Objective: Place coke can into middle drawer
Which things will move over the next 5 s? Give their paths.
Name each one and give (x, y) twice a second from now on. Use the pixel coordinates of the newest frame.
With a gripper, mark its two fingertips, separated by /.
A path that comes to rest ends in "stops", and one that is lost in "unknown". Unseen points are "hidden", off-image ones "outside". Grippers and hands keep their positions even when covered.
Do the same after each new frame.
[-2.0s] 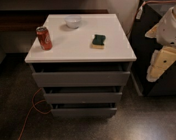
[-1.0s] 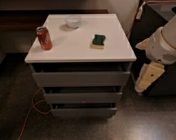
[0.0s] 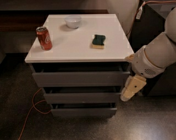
robot gripper: (125, 59)/(123, 100) (124, 63)/(120, 102) (119, 67)/(116, 105) (112, 72)/(109, 110) (105, 79)/(103, 115) (102, 82)/(99, 117) (99, 86)/(96, 119) (97, 87)/(94, 120) (95, 88)/(93, 121) (93, 89)/(92, 121) (92, 90)/(91, 121)

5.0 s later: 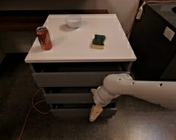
robot gripper: (92, 90)/(91, 121) (91, 91)/(91, 119) (92, 91)/(92, 117) (92, 91)/(92, 117) (93, 91)/(93, 115) (92, 90)/(92, 115) (92, 89)/(93, 113) (92, 91)/(92, 110) (91, 93)/(91, 107) (91, 95)/(91, 105) (91, 97)/(90, 103)

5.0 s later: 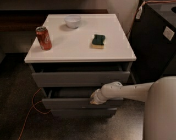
robot gripper: (91, 97)/(90, 103) (90, 98)/(90, 104) (90, 98)/(90, 104) (90, 98)/(90, 104) (90, 98)/(90, 104) (89, 99)/(89, 105) (88, 100)/(88, 108) (85, 97)/(86, 121) (85, 96)/(86, 120) (86, 96)/(86, 116) (88, 97)/(88, 106)

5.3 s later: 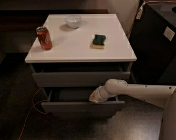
gray drawer: (83, 100) (83, 100) (83, 100) (83, 100) (83, 100) (83, 101) (83, 102) (83, 102) (83, 104) (83, 105) (83, 107)
robot gripper: (89, 99)/(90, 100) (91, 98)/(91, 99) (90, 98)/(91, 100) (90, 99)/(90, 101) (89, 100)/(89, 102) (87, 102)/(88, 103) (87, 102)/(87, 104) (86, 104)/(86, 105) (85, 106)/(85, 108) (83, 109)/(84, 111) (82, 113)/(83, 114)

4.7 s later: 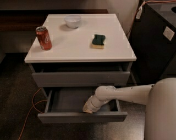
gray drawer: (83, 106) (83, 107) (83, 108) (83, 109) (83, 111) stops
robot gripper: (83, 110)/(84, 112) (82, 113)/(83, 115) (82, 115)/(82, 117) (81, 118)/(82, 119) (80, 121)/(81, 123) (81, 121)/(81, 123) (81, 121)/(82, 123) (82, 117)/(83, 119) (83, 113)/(83, 115) (83, 111)/(84, 114) (82, 101)/(85, 118)

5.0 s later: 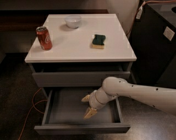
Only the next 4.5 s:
robot gripper: (82, 101)/(85, 118) (82, 90)/(88, 122) (81, 83)/(87, 116) (79, 75)/(85, 108) (75, 65)/(81, 97) (71, 55)/(76, 86) (67, 48)/(72, 78) (65, 42)/(69, 71) (64, 35)/(64, 63) (64, 28)/(59, 56)

